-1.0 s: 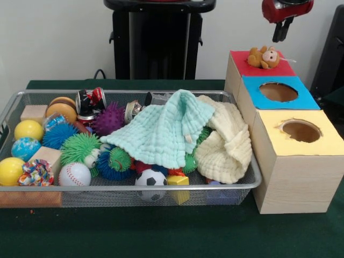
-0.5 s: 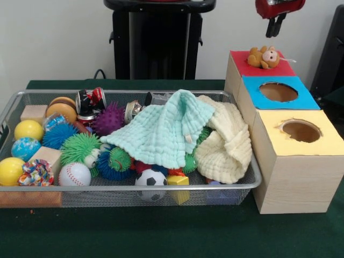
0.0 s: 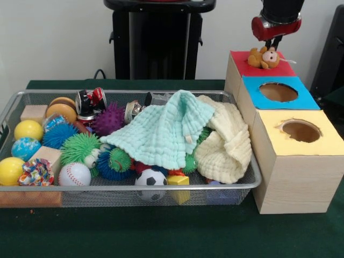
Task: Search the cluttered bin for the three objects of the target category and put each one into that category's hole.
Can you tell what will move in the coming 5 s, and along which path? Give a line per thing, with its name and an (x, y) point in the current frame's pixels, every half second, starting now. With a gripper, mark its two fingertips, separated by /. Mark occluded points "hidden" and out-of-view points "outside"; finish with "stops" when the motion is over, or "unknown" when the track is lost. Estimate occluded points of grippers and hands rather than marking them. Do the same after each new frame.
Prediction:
gripper: (268, 58)/(268, 58) (268, 59)/(268, 59) (268, 58)/(268, 58) (268, 58)/(268, 58) (270, 49)/(270, 49) (271, 43)/(271, 43) (272, 47)/(272, 47) (261, 71)/(261, 71) (261, 71)/(261, 71) (260, 65)/(260, 65) (261, 52)/(261, 52)

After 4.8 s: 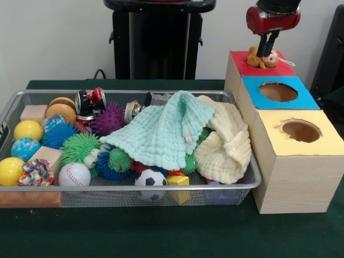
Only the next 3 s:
brown plush monkey: (263, 58) (263, 58) (265, 58) (265, 58) (269, 59) (273, 57) (274, 55)
gripper: (262, 56)/(262, 56) (253, 54)/(253, 54) (248, 67)/(248, 67) (248, 67)/(248, 67) (259, 63)/(259, 63) (265, 57)/(265, 57) (267, 56)/(267, 56)

